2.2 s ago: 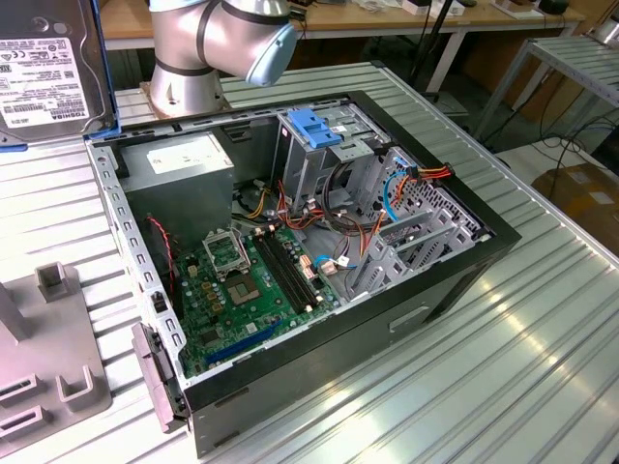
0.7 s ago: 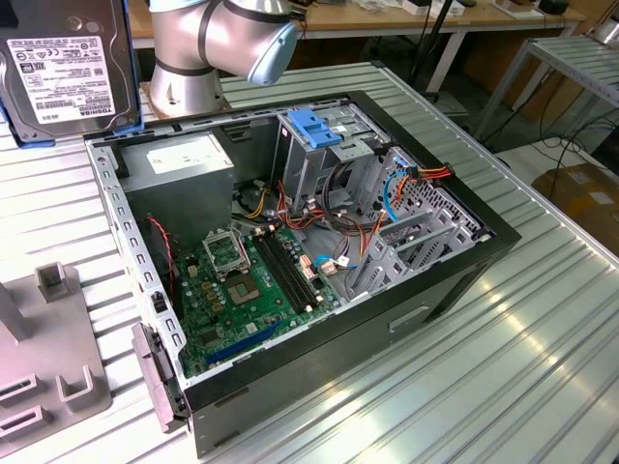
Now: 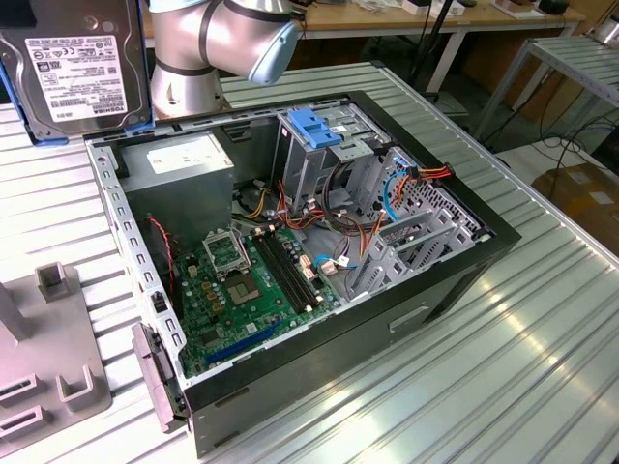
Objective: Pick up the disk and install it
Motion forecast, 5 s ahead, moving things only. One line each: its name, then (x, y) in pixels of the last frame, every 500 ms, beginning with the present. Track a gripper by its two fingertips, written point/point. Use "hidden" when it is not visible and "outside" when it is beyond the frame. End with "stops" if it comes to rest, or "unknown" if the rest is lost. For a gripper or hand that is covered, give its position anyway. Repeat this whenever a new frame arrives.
hard disk in blue caddy: (75, 51) (86, 51) (97, 52) (106, 54) (112, 57) (119, 60) (135, 60) (158, 59) (187, 57) (207, 55) (228, 54)
gripper: (17, 13)/(22, 32) (31, 13)/(36, 31) (44, 15)/(50, 33) (53, 16)/(59, 35) (58, 20)/(65, 39) (67, 24)/(74, 42) (84, 24)/(92, 43) (110, 24)/(119, 42) (144, 23)/(154, 40) (166, 23)/(176, 39) (191, 22)/(203, 38)

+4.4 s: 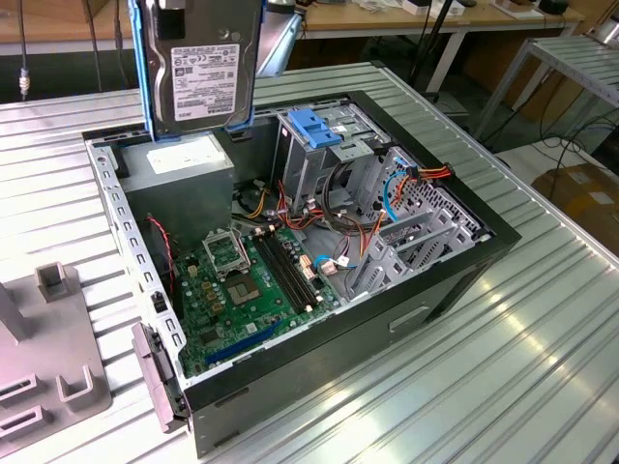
hard disk in blue caddy: (203, 55) (224, 54) (236, 53) (237, 53) (237, 53) (239, 56) (242, 59) (245, 60) (248, 62) (250, 64) (254, 66)
gripper: (162, 23)/(172, 39) (188, 22)/(199, 38) (198, 22)/(210, 38) (199, 22)/(211, 38) (199, 22)/(211, 38) (200, 23)/(212, 39) (206, 28)/(217, 45) (208, 30)/(220, 46) (210, 31)/(222, 47) (213, 32)/(225, 48) (216, 33)/(229, 49)

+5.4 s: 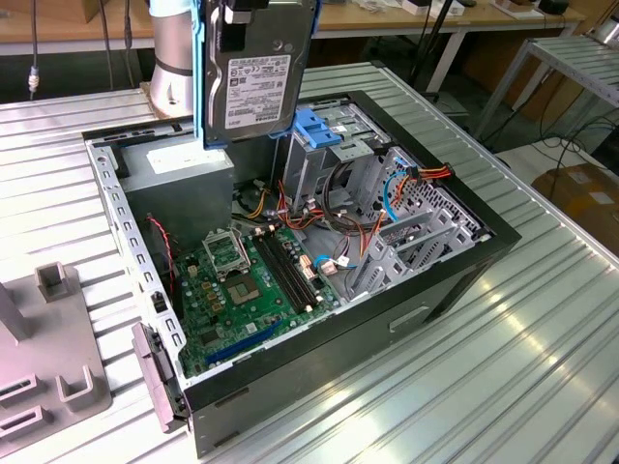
hard disk in blue caddy: (256, 68) (262, 70) (266, 72) (269, 73) (272, 75) (275, 77) (279, 79) (282, 81) (285, 83) (288, 85) (294, 85)
gripper: (220, 35)/(232, 51) (226, 37)/(239, 53) (230, 39)/(242, 55) (234, 40)/(247, 57) (237, 42)/(250, 59) (240, 44)/(254, 61) (244, 45)/(258, 62) (247, 47)/(260, 64) (251, 50)/(264, 67) (253, 52)/(267, 69) (260, 52)/(274, 69)

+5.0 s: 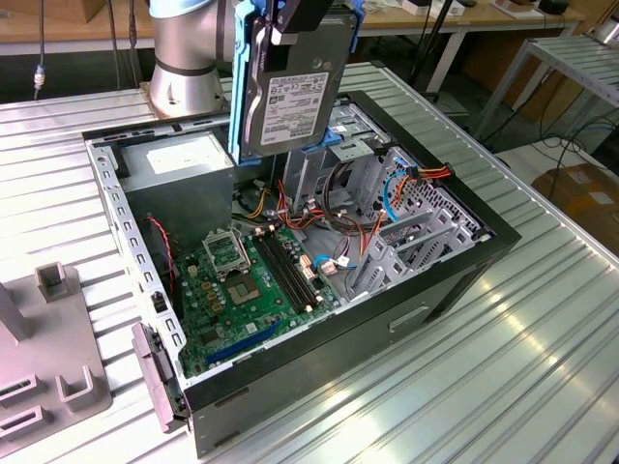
hard disk in blue caddy: (294, 85) (301, 85) (308, 86) (314, 87) (319, 91) (322, 93) (324, 95) (328, 100) (333, 104) (337, 109) (341, 114)
gripper: (260, 52)/(274, 69) (265, 52)/(279, 69) (276, 52)/(290, 69) (282, 54)/(296, 71) (287, 58)/(301, 75) (290, 60)/(305, 77) (292, 62)/(307, 79) (297, 65)/(312, 83) (303, 70)/(318, 89) (307, 74)/(323, 93) (312, 79)/(328, 98)

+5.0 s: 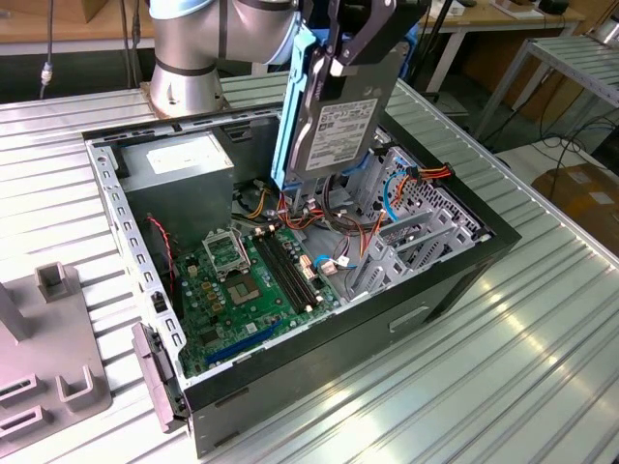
hard disk in blue caddy: (341, 114) (347, 115) (352, 116) (357, 115) (362, 114) (367, 113) (372, 116) (387, 128) (399, 132) (409, 132) (422, 131)
gripper: (312, 79)/(328, 98) (316, 81)/(333, 100) (324, 81)/(340, 99) (330, 80)/(347, 98) (332, 80)/(349, 98) (334, 79)/(351, 98) (345, 81)/(362, 100) (355, 91)/(373, 110) (376, 97)/(394, 116) (388, 96)/(407, 115) (403, 95)/(422, 113)

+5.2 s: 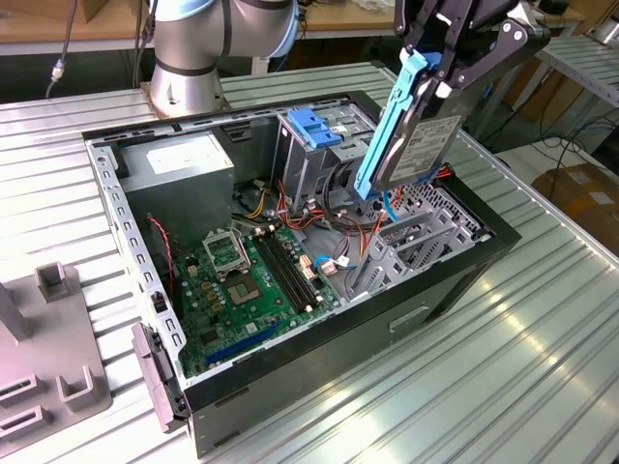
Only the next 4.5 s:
hard disk in blue caddy: (427, 130) (436, 139) (442, 147) (444, 154) (445, 161) (444, 165) (443, 167) (442, 170) (441, 173) (442, 175)
gripper: (407, 95)/(425, 113) (422, 103)/(441, 121) (432, 112)/(451, 130) (435, 120)/(454, 138) (436, 129)/(455, 148) (434, 137)/(452, 155) (434, 138)/(452, 156) (434, 138)/(452, 156) (433, 141)/(451, 159) (434, 144)/(452, 162)

